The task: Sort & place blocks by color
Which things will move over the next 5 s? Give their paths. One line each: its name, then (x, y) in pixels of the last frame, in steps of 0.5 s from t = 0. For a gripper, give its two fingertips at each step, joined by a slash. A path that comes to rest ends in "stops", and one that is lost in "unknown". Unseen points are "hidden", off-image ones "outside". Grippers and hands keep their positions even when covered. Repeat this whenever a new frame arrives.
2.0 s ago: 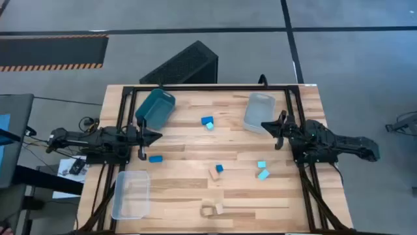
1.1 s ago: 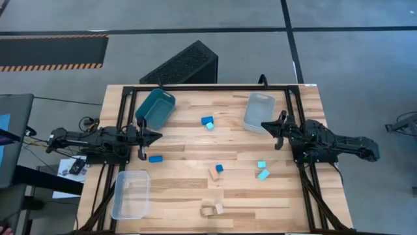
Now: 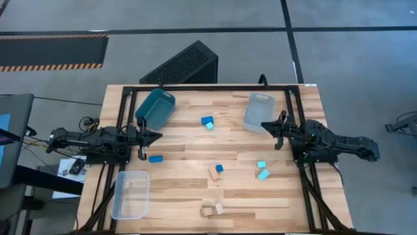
robot's left gripper: (163, 136)/(163, 136) (163, 136)/(163, 136) (161, 132)/(161, 132) (167, 130)/(167, 130) (173, 113)/(175, 119) (189, 106)/(192, 113) (209, 106)/(211, 112) (207, 114)/(208, 123) (204, 115)/(205, 123) (205, 116)/(205, 123) (205, 118)/(206, 124)
robot's right gripper: (261, 125)/(261, 123) (261, 125)/(261, 124) (261, 124)/(262, 123) (266, 119)/(267, 117) (267, 114)/(268, 112) (263, 115)/(264, 112) (255, 119)/(258, 114) (255, 115)/(258, 109) stops

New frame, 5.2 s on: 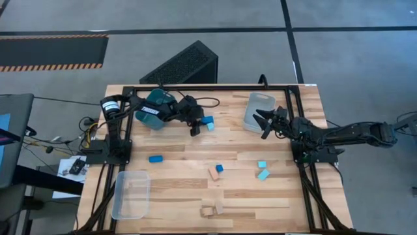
blue rectangular block: (207, 120) (194, 111) hidden hidden hidden hidden hidden (154, 106) stops
robot's left gripper: (205, 119)/(206, 122) (192, 110)/(193, 114) (163, 100)/(166, 102) (150, 102)/(154, 104) (147, 104)/(152, 106) (148, 102)/(154, 106) (165, 102)/(169, 108) (181, 134)/(183, 142) (190, 155)/(191, 163) (194, 158)/(196, 167) (195, 158)/(196, 169)
robot's right gripper: (253, 115)/(256, 110) (253, 114)/(256, 110) (253, 113)/(257, 109) (253, 113)/(256, 109) (253, 113)/(256, 109) (252, 113)/(256, 109) (239, 130)/(242, 125) (225, 161)/(226, 152) (219, 172)/(219, 161) stops

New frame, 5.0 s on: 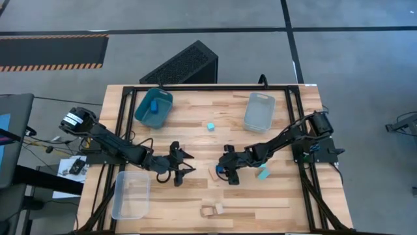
blue cube: (220, 168) (220, 168) (212, 171) (208, 165) (206, 136) (205, 122) (206, 120) (207, 121) (207, 122) (205, 126) (201, 119)
robot's left gripper: (195, 158)/(196, 169) (195, 158)/(196, 169) (203, 161)/(202, 173) (207, 158)/(206, 169) (202, 128)/(199, 141) (197, 121)/(193, 136) (208, 113)/(204, 127) (210, 115)/(205, 128) (212, 118)/(207, 131) (212, 122)/(207, 133) (209, 124)/(207, 130)
robot's right gripper: (219, 173)/(218, 164) (220, 171)/(219, 165) (214, 179)/(212, 172) (208, 166)/(206, 160) (207, 138)/(206, 136) (206, 127)/(204, 124) (207, 123)/(205, 120) (208, 124)/(206, 121) (209, 126)/(207, 123) (205, 130)/(204, 127) (205, 129)/(204, 126)

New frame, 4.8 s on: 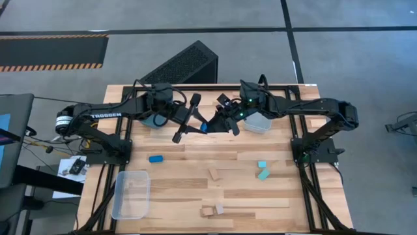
blue cube: (205, 127) (195, 106) (170, 101) hidden hidden hidden hidden hidden hidden hidden (151, 114)
robot's left gripper: (210, 125)/(208, 131) (199, 102)/(199, 108) (168, 96)/(171, 99) (152, 104)/(156, 105) (150, 111)/(154, 112) (147, 113)/(153, 114) (150, 104)/(158, 106) (155, 105)/(160, 111) (150, 118)/(153, 125) (147, 122)/(150, 129) (146, 121)/(150, 128)
robot's right gripper: (206, 130)/(204, 127) (203, 115)/(203, 112) (205, 108)/(207, 105) (207, 125)/(209, 122) (211, 132)/(215, 128) (211, 130)/(215, 127) (211, 131)/(215, 127) (187, 142)/(191, 136) (161, 154)/(163, 143) (157, 165)/(158, 154) (160, 163)/(161, 153)

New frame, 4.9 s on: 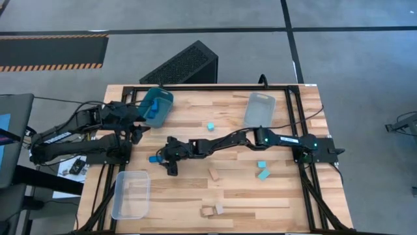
blue cylinder: (156, 159) (157, 154) (159, 149) (162, 139) (168, 124) (170, 121) (168, 121) (167, 122) (163, 118) (158, 114) (152, 108)
robot's left gripper: (146, 120)/(150, 128) (146, 121)/(150, 128) (147, 123)/(151, 129) (151, 121)/(154, 129) (164, 112)/(166, 122) (171, 114)/(172, 123) (171, 118)/(171, 126) (171, 121)/(171, 126) (171, 119)/(171, 125) (165, 114)/(167, 118) (153, 108)/(156, 111)
robot's right gripper: (160, 164)/(160, 153) (161, 160)/(161, 154) (163, 159)/(163, 154) (170, 137)/(171, 131) (175, 121)/(176, 115) (177, 126)/(178, 119) (174, 125)/(175, 119) (173, 125)/(174, 119) (173, 125)/(174, 118) (185, 112)/(188, 105) (193, 121)/(196, 115)

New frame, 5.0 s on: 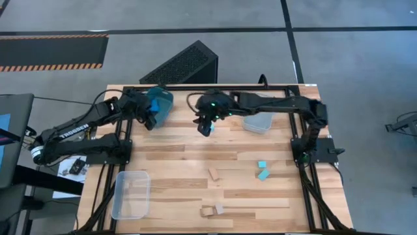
blue cylinder: (152, 108) (152, 107) hidden hidden hidden (155, 118) (155, 118) hidden hidden (155, 118) (154, 118)
robot's left gripper: (153, 108)/(156, 111) (148, 107)/(152, 110) (149, 112)/(153, 114) (149, 112)/(155, 115) (157, 97)/(164, 102) (178, 95)/(182, 103) (186, 107)/(187, 117) (201, 113)/(203, 123) (223, 131)/(225, 142) (219, 145)/(224, 156) (200, 151)/(204, 162)
robot's right gripper: (193, 121)/(196, 115) (216, 113)/(220, 108) (233, 123)/(238, 120) (243, 133)/(248, 129) (248, 145)/(255, 141) (245, 172)/(249, 170) (248, 173)/(252, 169) (256, 169)/(260, 163) (268, 174)/(271, 166) (263, 185)/(264, 176) (247, 179)/(249, 171)

